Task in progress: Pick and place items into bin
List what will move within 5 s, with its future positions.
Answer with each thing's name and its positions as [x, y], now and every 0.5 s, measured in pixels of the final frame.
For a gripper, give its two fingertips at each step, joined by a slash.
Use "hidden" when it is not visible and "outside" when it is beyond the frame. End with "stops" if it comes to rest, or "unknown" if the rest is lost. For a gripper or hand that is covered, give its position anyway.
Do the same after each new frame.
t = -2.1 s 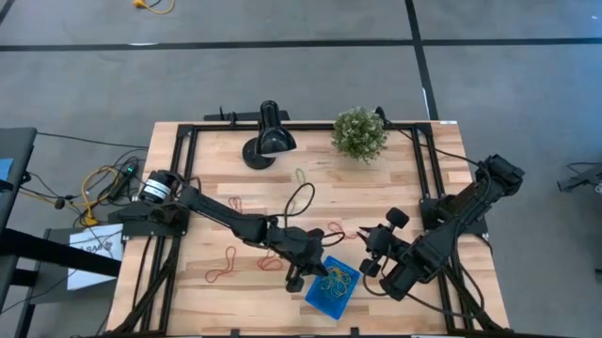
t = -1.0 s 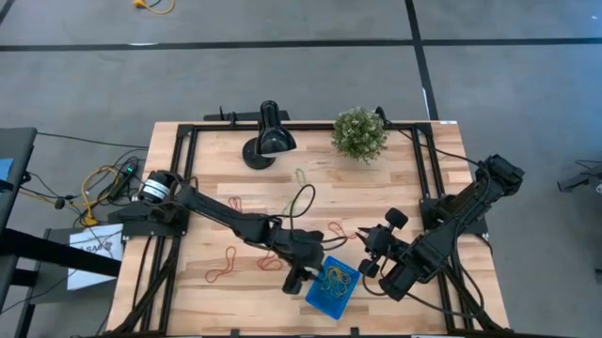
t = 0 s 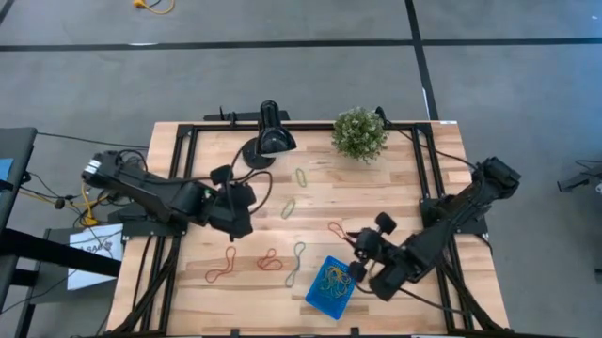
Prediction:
teal rubber band: [295, 265] [295, 265] [295, 265] [295, 265] [295, 266] [302, 267] [306, 267] stops
robot's left gripper: [249, 192]/[251, 199] [279, 244]/[278, 250] [298, 259]/[295, 265] [300, 260]/[297, 264] [302, 259]/[298, 263] [303, 261]/[300, 264] [302, 259]/[299, 262] [304, 267]/[301, 269] [305, 272]/[301, 274] [300, 272]/[298, 273] [300, 270]/[300, 270]
robot's right gripper: [345, 236]/[347, 233] [326, 236]/[328, 233] [330, 249]/[331, 245] stops

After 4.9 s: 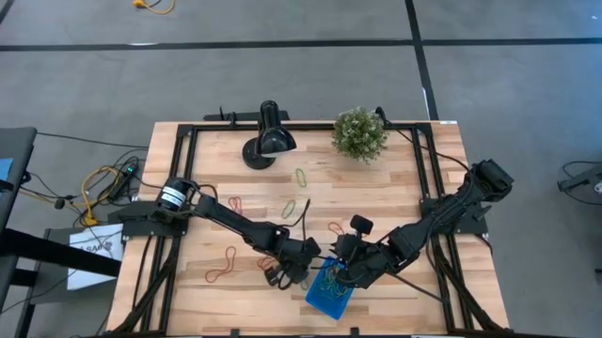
teal rubber band: [308, 269] hidden hidden hidden [340, 281] [338, 282] stops
robot's left gripper: [300, 272]/[300, 272] [301, 270]/[301, 270] [312, 263]/[312, 263] [325, 275]/[325, 275] [332, 287]/[332, 287] [328, 287]/[328, 287] [329, 259]/[324, 265] [263, 189]/[263, 198] [239, 189]/[241, 198] [239, 199]/[241, 206] [236, 215]/[237, 224]
robot's right gripper: [330, 249]/[332, 245] [331, 249]/[332, 246] [331, 249]/[332, 245] [353, 255]/[354, 252] [362, 269]/[363, 265] [362, 268]/[363, 264] [361, 267]/[362, 263] [346, 238]/[348, 235] [341, 232]/[343, 229] [345, 227]/[347, 224] [338, 234]/[340, 230]

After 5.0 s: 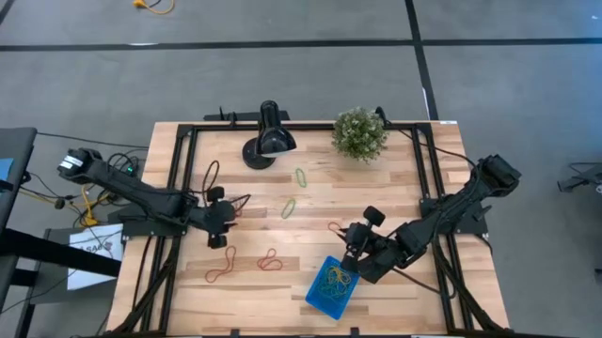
small red rubber band: [235, 207] hidden hidden hidden hidden hidden hidden hidden hidden [331, 284] [331, 284]
robot's left gripper: [236, 215]/[237, 224] [235, 209]/[236, 220] [238, 208]/[240, 219] [238, 212]/[238, 219] [252, 214]/[252, 214] [278, 258]/[278, 258] [317, 297]/[317, 297] [328, 300]/[328, 300] [330, 288]/[327, 293] [310, 252]/[307, 259] [234, 189]/[234, 197]
robot's right gripper: [338, 234]/[340, 230] [338, 234]/[340, 231] [338, 235]/[340, 232] [338, 235]/[340, 232] [339, 235]/[340, 232] [339, 235]/[340, 232] [340, 235]/[342, 231] [342, 237]/[344, 234] [343, 242]/[344, 239] [344, 246]/[345, 243] [356, 232]/[357, 228]

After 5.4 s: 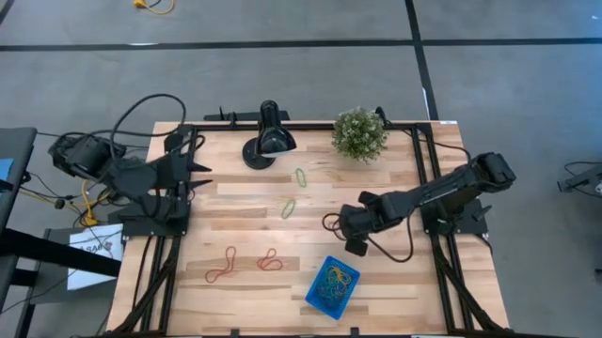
red rubber band: [348, 232] [346, 233] [345, 234] [343, 236] [335, 265] [328, 282] [322, 290] [322, 290] [322, 289] hidden hidden
blue plastic basket: [332, 287] [332, 287] [332, 287] [332, 287] [332, 287] [332, 287] [332, 287] [332, 287] [332, 287] [343, 278] [335, 276]
robot's left gripper: [212, 172]/[213, 180] [217, 178]/[217, 187] [225, 186]/[225, 194] stops
robot's right gripper: [352, 230]/[353, 224] [355, 239]/[356, 228] [356, 238]/[357, 231] [349, 242]/[349, 242] [337, 265]/[337, 265] [330, 290]/[330, 290] [327, 296]/[328, 292] [336, 304]/[338, 296] [327, 294]/[329, 285] [338, 298]/[340, 289] [337, 301]/[339, 293]

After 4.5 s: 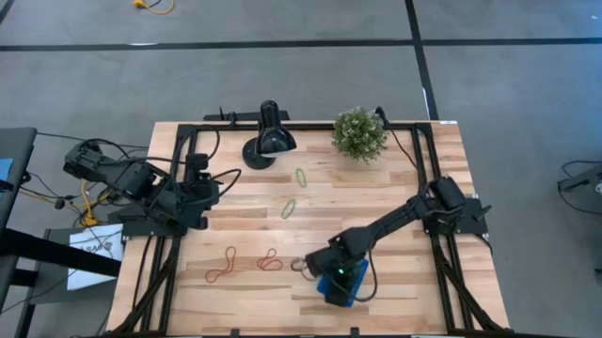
red rubber band: [223, 267] [223, 267] [223, 267] [223, 267] [223, 267] [223, 267] [223, 267] [223, 267] [223, 267] [227, 261] [239, 247]
robot's left gripper: [223, 184]/[223, 192] [223, 184]/[223, 192] [223, 185]/[223, 193] [203, 174]/[204, 182] [224, 229]/[222, 235] [229, 235]/[229, 241] [235, 243]/[234, 249] [235, 244]/[234, 250] [229, 246]/[228, 252] [230, 246]/[229, 249] [239, 240]/[239, 240]
robot's right gripper: [338, 298]/[340, 289] [337, 301]/[339, 293] [332, 293]/[332, 285] [332, 249]/[332, 238] [335, 245]/[334, 235] [329, 243]/[329, 235] stops

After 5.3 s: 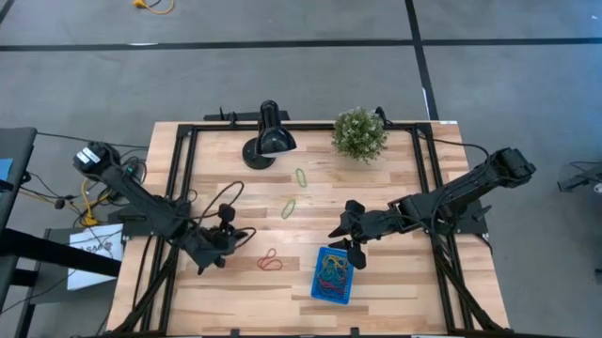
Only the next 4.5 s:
red rubber band: [245, 238] [277, 227] [310, 245] [317, 258] [324, 270] [331, 283] [335, 280] stops
robot's left gripper: [248, 234]/[248, 234] [275, 222]/[275, 222] [309, 240]/[309, 240] [332, 265]/[332, 265] [335, 278]/[335, 278] [342, 269]/[342, 269] [331, 275]/[331, 275] [327, 269]/[327, 269] [330, 268]/[330, 268] [340, 264]/[340, 264]
robot's right gripper: [329, 246]/[329, 237] [329, 243]/[328, 235] [344, 206]/[348, 199] [352, 204]/[357, 198] stops

